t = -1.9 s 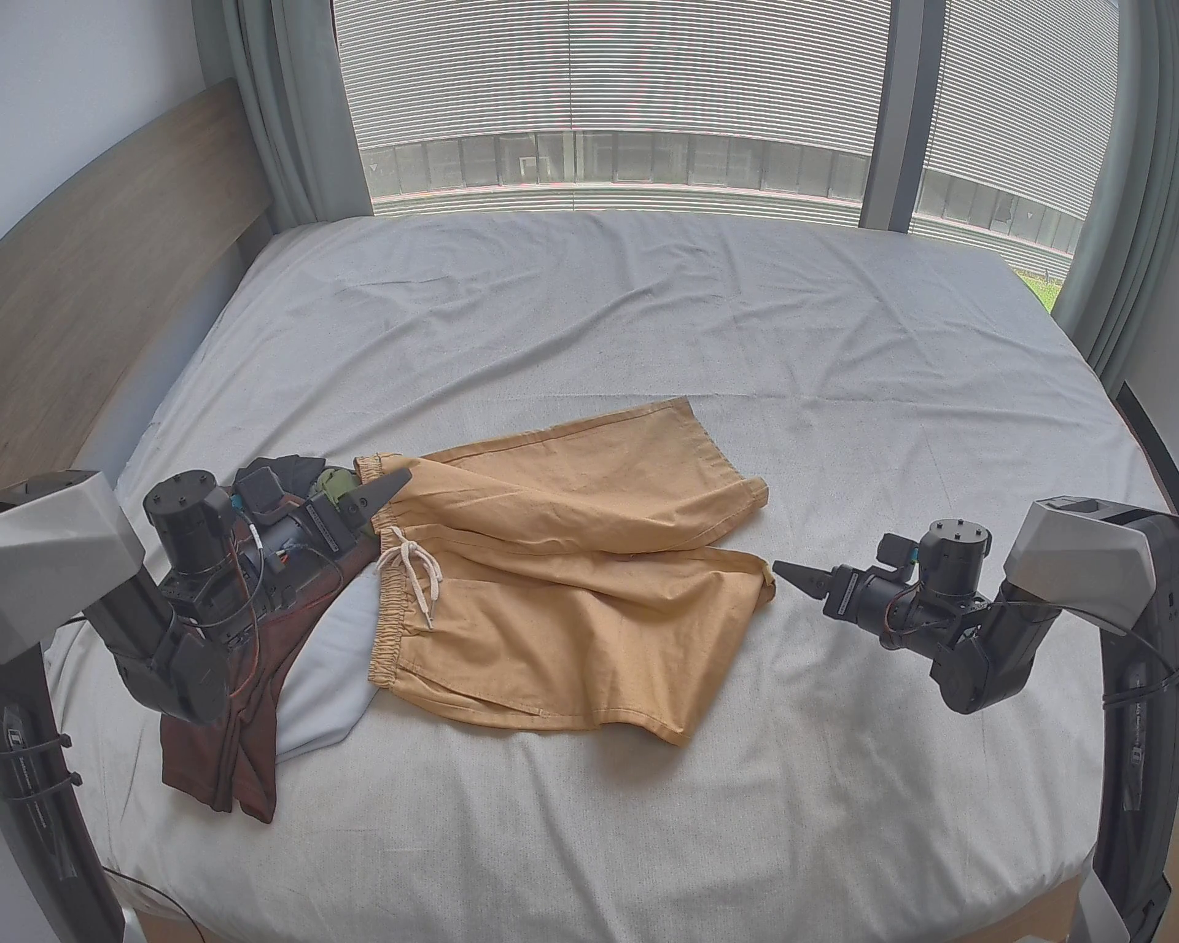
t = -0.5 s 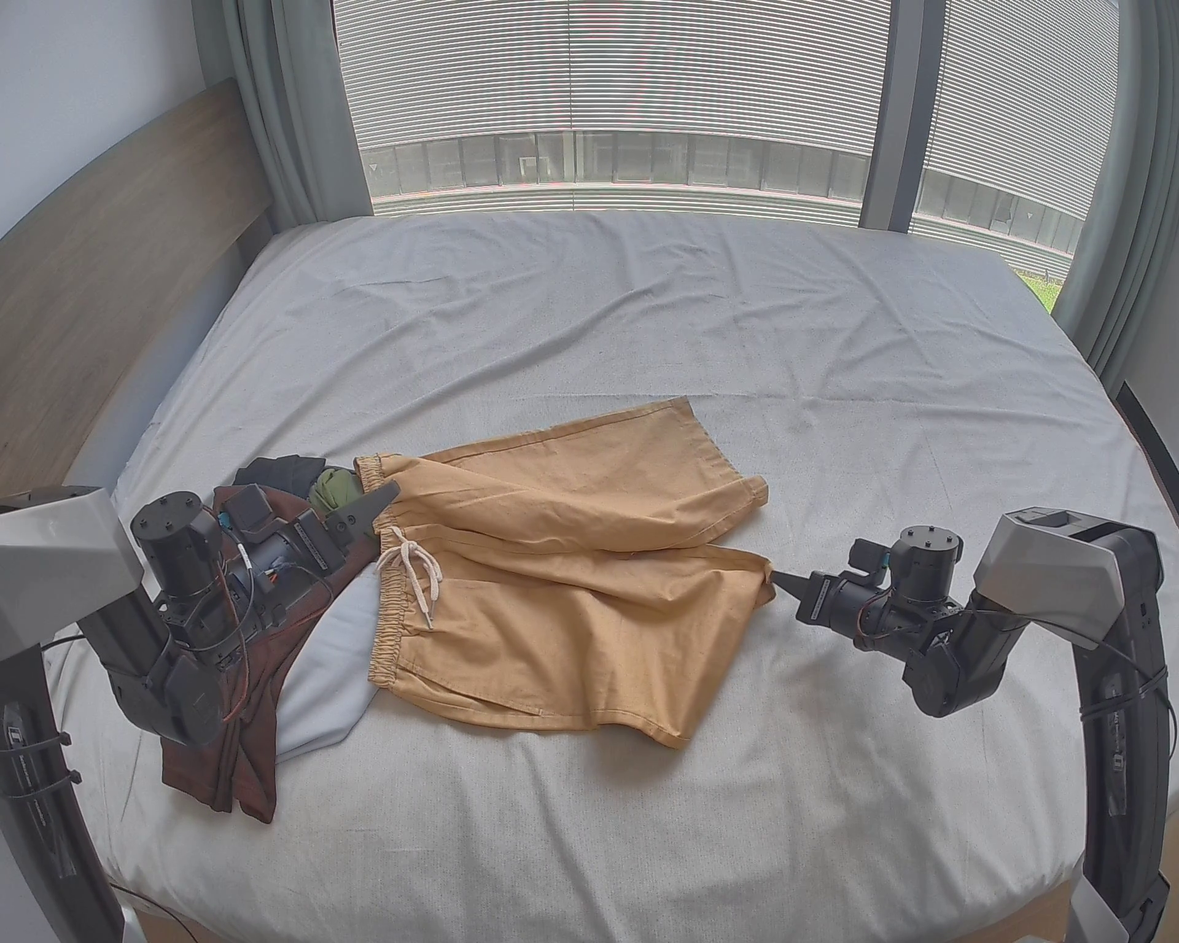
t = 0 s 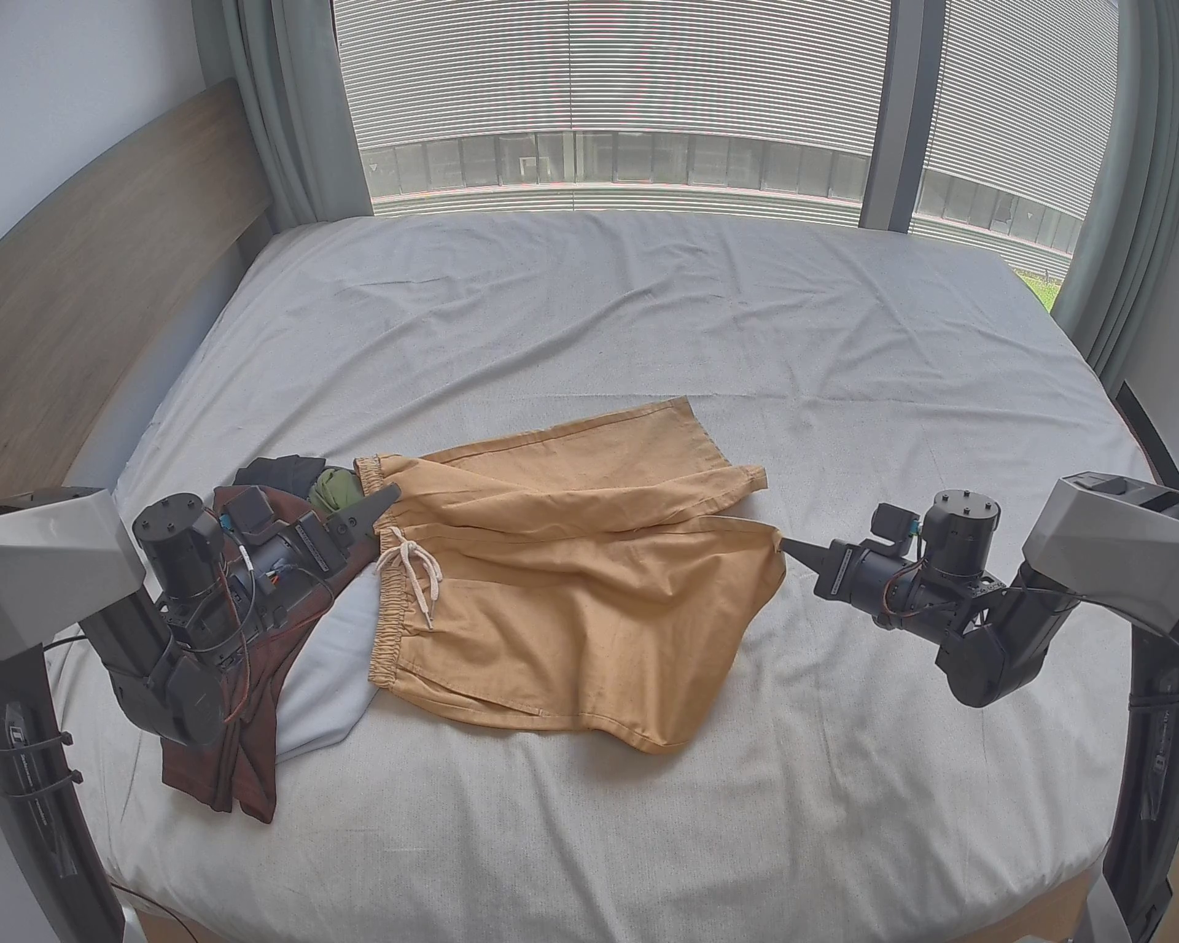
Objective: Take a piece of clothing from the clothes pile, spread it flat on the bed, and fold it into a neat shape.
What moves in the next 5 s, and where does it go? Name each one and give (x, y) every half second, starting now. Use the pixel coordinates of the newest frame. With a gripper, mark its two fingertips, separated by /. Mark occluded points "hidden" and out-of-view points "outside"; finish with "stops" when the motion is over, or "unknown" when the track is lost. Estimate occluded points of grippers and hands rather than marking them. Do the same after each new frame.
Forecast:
robot's left gripper: (351, 514)/(395, 489) (351, 516)/(395, 491) (353, 523)/(397, 498) (355, 528)/(399, 503) (356, 531)/(400, 507) (361, 539)/(406, 516) stops
robot's right gripper: (785, 538)/(787, 539) (780, 490)/(782, 491) (769, 479)/(772, 480) (764, 462)/(767, 463) (749, 466)/(752, 467) (750, 482)/(752, 483) (753, 484)/(795, 502) (769, 551)/(812, 567) (740, 571)/(779, 587) (744, 596)/(779, 607) (762, 610)/(795, 622)

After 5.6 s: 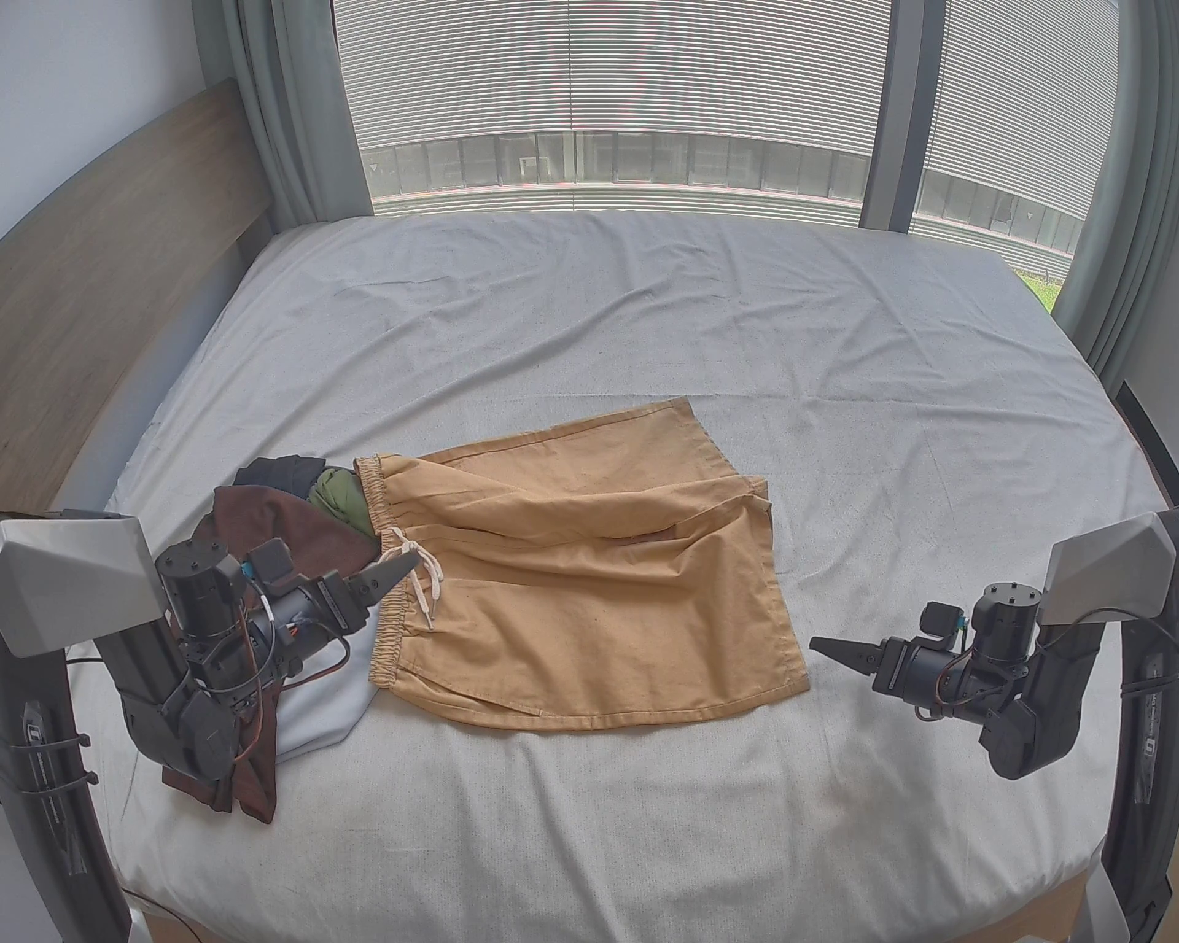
tan drawstring shorts: (584, 576) (584, 576) (584, 576) (584, 576) (584, 576) (584, 576) (584, 576) (584, 576) (586, 576) (593, 589) (598, 610)
robot's left gripper: (366, 572)/(415, 554) (371, 649)/(421, 633) (357, 675)/(406, 656) (368, 671)/(416, 652) (382, 663)/(412, 651) (396, 663)/(399, 661) (394, 661)/(398, 660) (394, 661)/(398, 659) (393, 659)/(396, 657) (389, 688)/(393, 687) (387, 746)/(392, 746)
robot's right gripper: (816, 636)/(850, 648) (804, 646)/(839, 655) (803, 649)/(839, 657) (802, 649)/(839, 657) (802, 650)/(838, 657) (789, 639)/(827, 646) (764, 661)/(803, 664) (761, 679)/(798, 683) (785, 681)/(788, 682) (821, 685)/(824, 685) (835, 728)/(838, 728)

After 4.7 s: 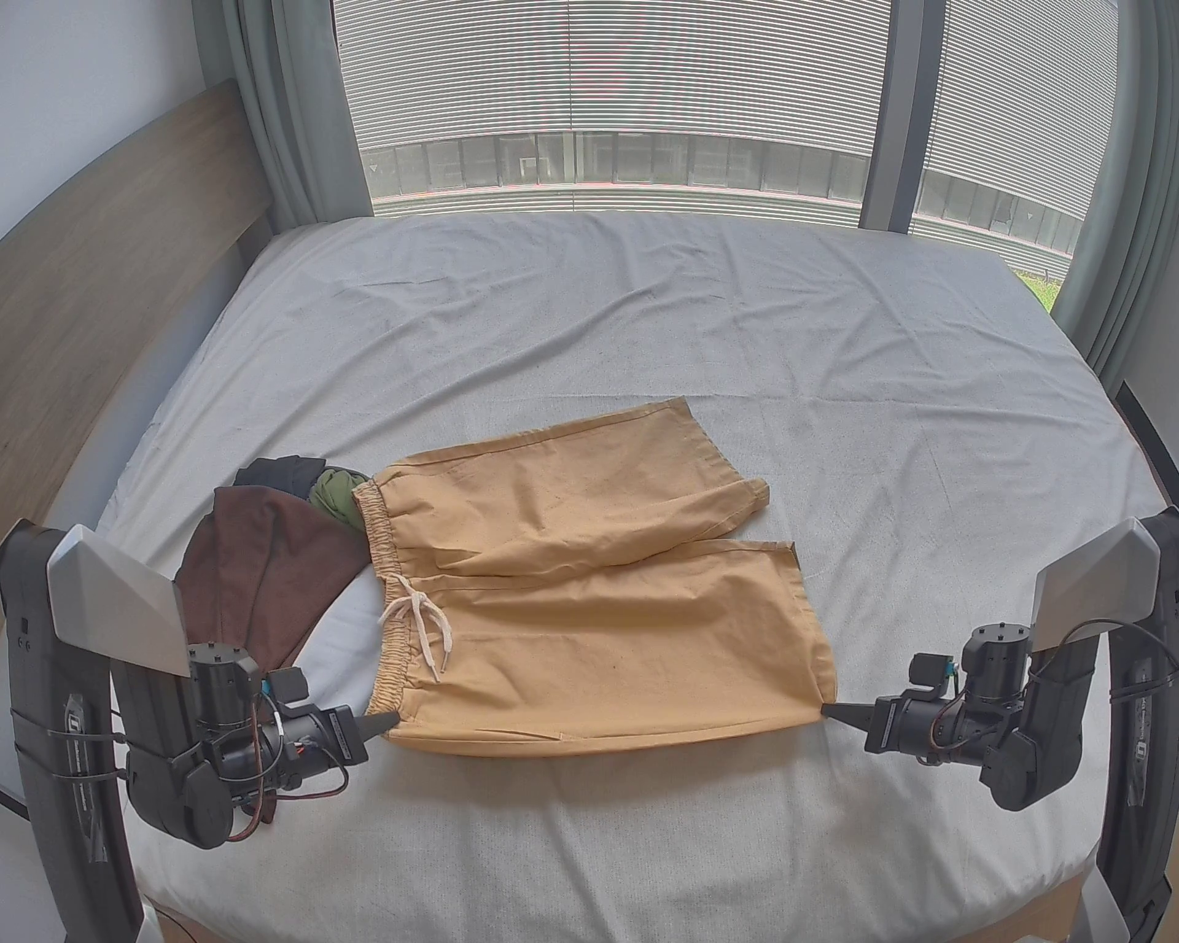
tan drawstring shorts: (597, 597) (599, 619) (599, 624) (599, 625) (599, 626) (599, 626) (596, 639) (590, 628) (587, 603) (589, 580) (590, 563)
robot's left gripper: (388, 713)/(392, 713) (386, 762)/(390, 762) (386, 773)/(390, 773) (392, 774)/(396, 775) (393, 774)/(397, 774) (391, 773)/(396, 774) (391, 804)/(395, 804) (388, 768)/(392, 769) (380, 690)/(384, 690) (376, 657)/(381, 657) (374, 645)/(378, 644)
robot's right gripper: (829, 700)/(832, 700) (838, 744)/(842, 744) (841, 753)/(843, 752) (831, 756)/(850, 753) (807, 760)/(853, 750) (800, 762)/(830, 755) (824, 775)/(827, 774) (833, 733)/(836, 732) (831, 637)/(834, 637) (831, 581)/(834, 581) (823, 507)/(826, 508)

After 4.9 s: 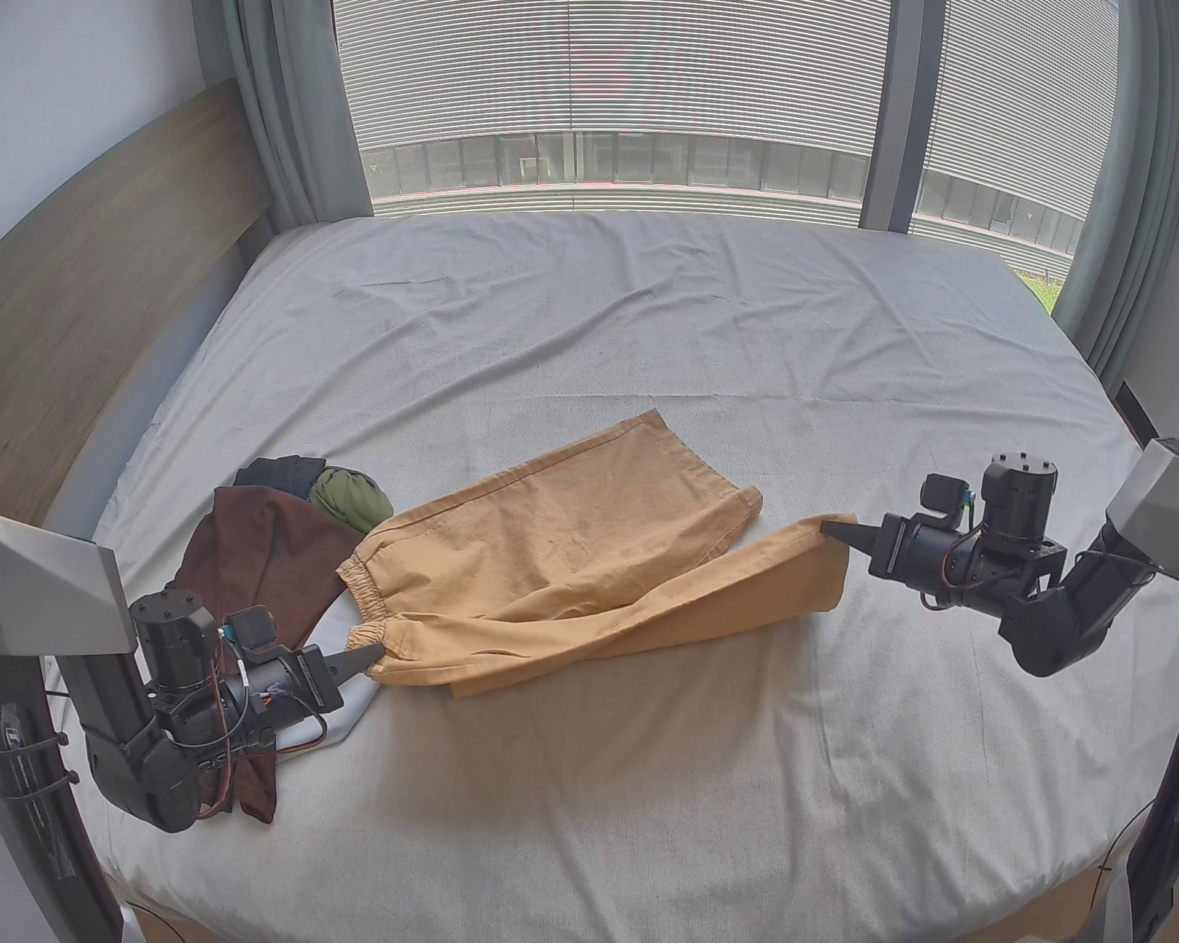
tan drawstring shorts: (589, 565) (593, 554) (599, 545) (596, 538) (588, 533) (580, 532) (571, 535) (555, 548) stops
robot's left gripper: (375, 648)/(379, 647) (369, 627)/(373, 625) (367, 616)/(371, 614) (361, 598)/(365, 595) (358, 593)/(362, 590) (354, 590)/(358, 587) (347, 582)/(351, 578) (333, 585)/(352, 567) (316, 582)/(356, 539) (341, 577)/(383, 538) (369, 554)/(422, 542)
robot's right gripper: (826, 522)/(829, 522) (808, 462)/(810, 463) (778, 418)/(781, 419) (759, 394)/(761, 395) (747, 363)/(749, 364) (732, 367)/(735, 368) (716, 373)/(719, 374) (692, 408)/(713, 415) (675, 404)/(727, 426) (698, 408)/(752, 431) (715, 438)/(767, 456)

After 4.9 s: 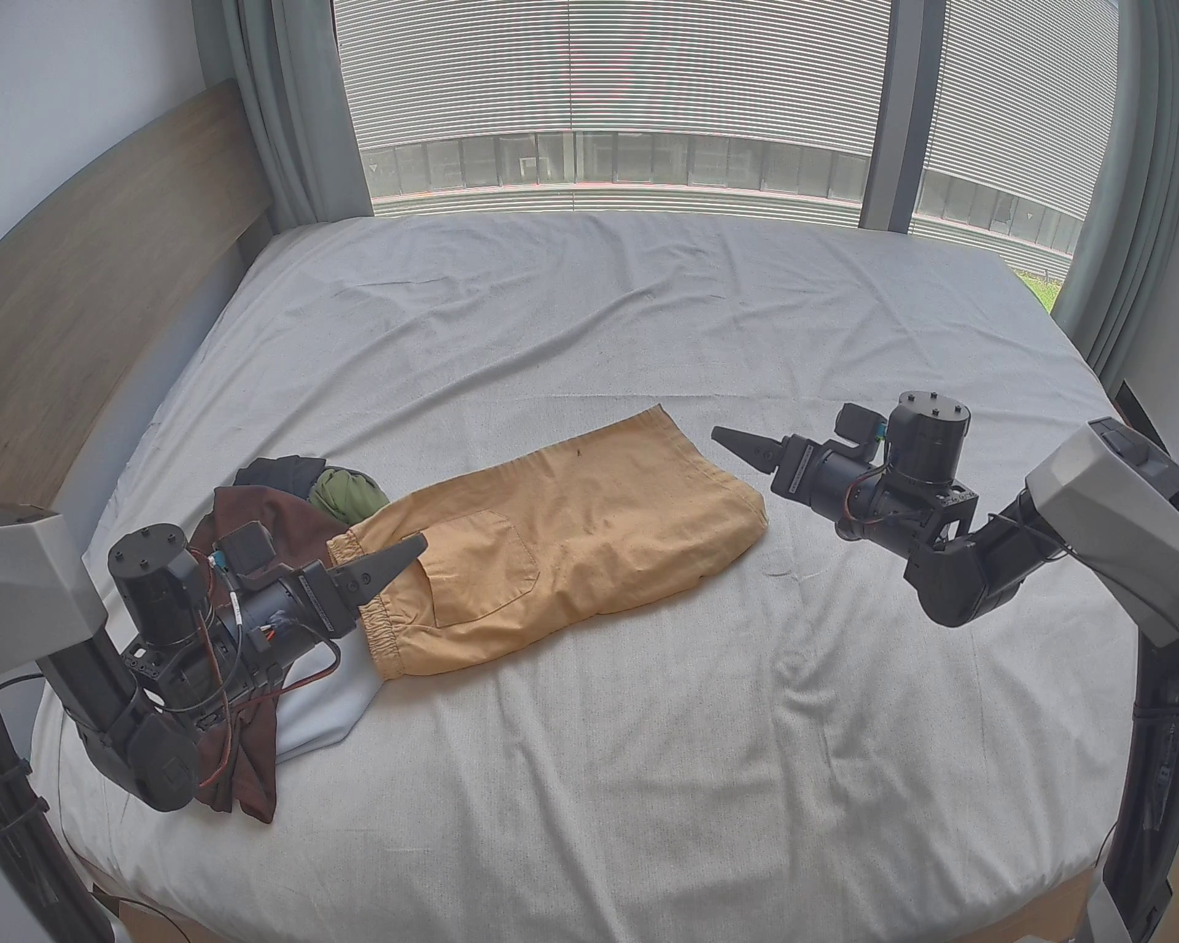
tan drawstring shorts: (549, 543) (549, 543) (549, 543) (549, 543) (549, 543) (549, 543) (551, 545) (554, 547) (556, 549) (597, 587) (637, 626)
robot's right gripper: (718, 426)/(771, 447) (697, 487)/(749, 502) (683, 525)/(736, 538) (674, 559)/(726, 571) (671, 560)/(723, 573) (663, 549)/(718, 563) (629, 535)/(685, 549) (648, 537)/(668, 542) (672, 549)/(676, 550) (718, 593)/(721, 593) (764, 646)/(769, 646)

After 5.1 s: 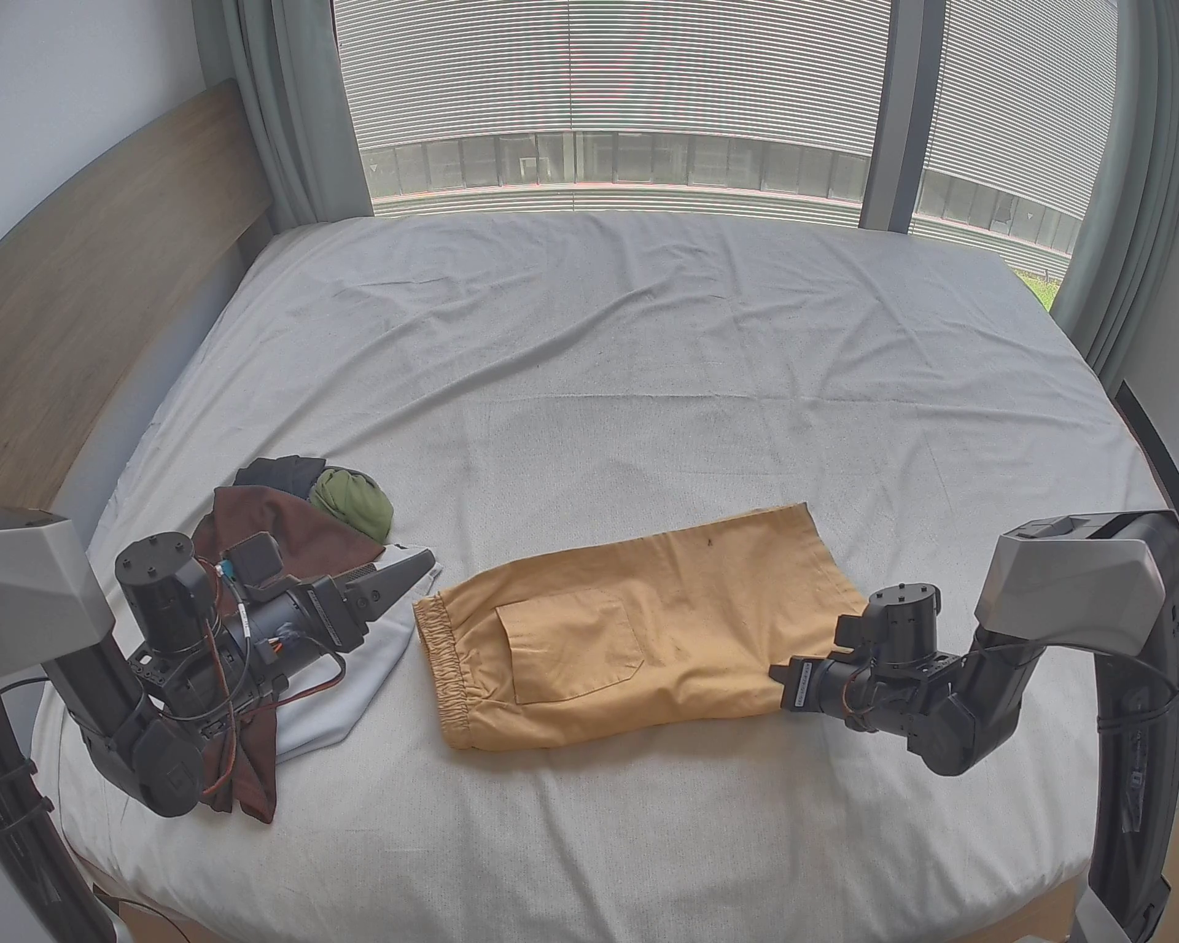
tan drawstring shorts: (645, 634) (659, 647) (674, 661) (680, 667) (680, 667) (680, 667) (680, 667) (680, 667) (682, 667) (682, 667) (644, 669)
robot's left gripper: (372, 566)/(428, 557) (375, 568)/(430, 559) (376, 576)/(431, 567) (384, 632)/(440, 624) (416, 675)/(473, 668) (430, 702)/(488, 694) (447, 713)/(505, 705) (461, 709)/(517, 701) (484, 680)/(537, 664) (496, 677)/(521, 667) (470, 660)/(477, 656)
robot's right gripper: (772, 662)/(776, 662) (793, 706)/(797, 706) (773, 719)/(824, 719) (746, 780)/(808, 764) (728, 716)/(783, 704) (738, 659)/(791, 652) (747, 650)/(799, 645) (742, 653)/(794, 648) (740, 656)/(793, 650) (739, 661)/(791, 655) (737, 671)/(790, 666)

